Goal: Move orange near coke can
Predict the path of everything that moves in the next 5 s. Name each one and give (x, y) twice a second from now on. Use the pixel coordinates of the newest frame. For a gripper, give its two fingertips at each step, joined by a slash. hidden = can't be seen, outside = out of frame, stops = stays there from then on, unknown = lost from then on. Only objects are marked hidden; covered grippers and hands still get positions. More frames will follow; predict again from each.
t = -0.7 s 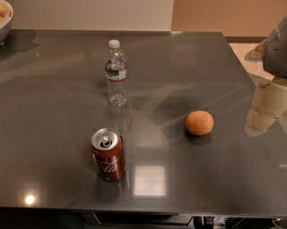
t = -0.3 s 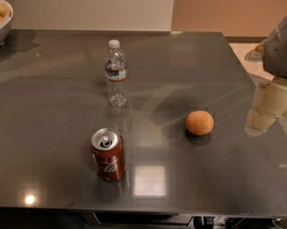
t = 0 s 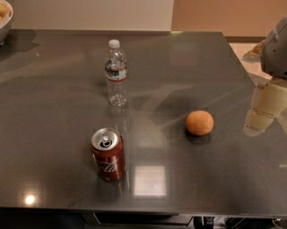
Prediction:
orange: (200, 123) (200, 123) (200, 123) (200, 123) (200, 123) (199, 126) (196, 125) (178, 133) (165, 144) (157, 155) (153, 160)
robot gripper: (251, 133)/(243, 59) (241, 138)/(231, 69) (228, 144)/(217, 80) (215, 148)/(205, 90) (204, 148)/(196, 101) (198, 141)/(192, 111) (193, 137)/(187, 112) (176, 147)/(169, 119) (163, 160)/(155, 129) (155, 172)/(146, 139) (152, 178)/(143, 144)

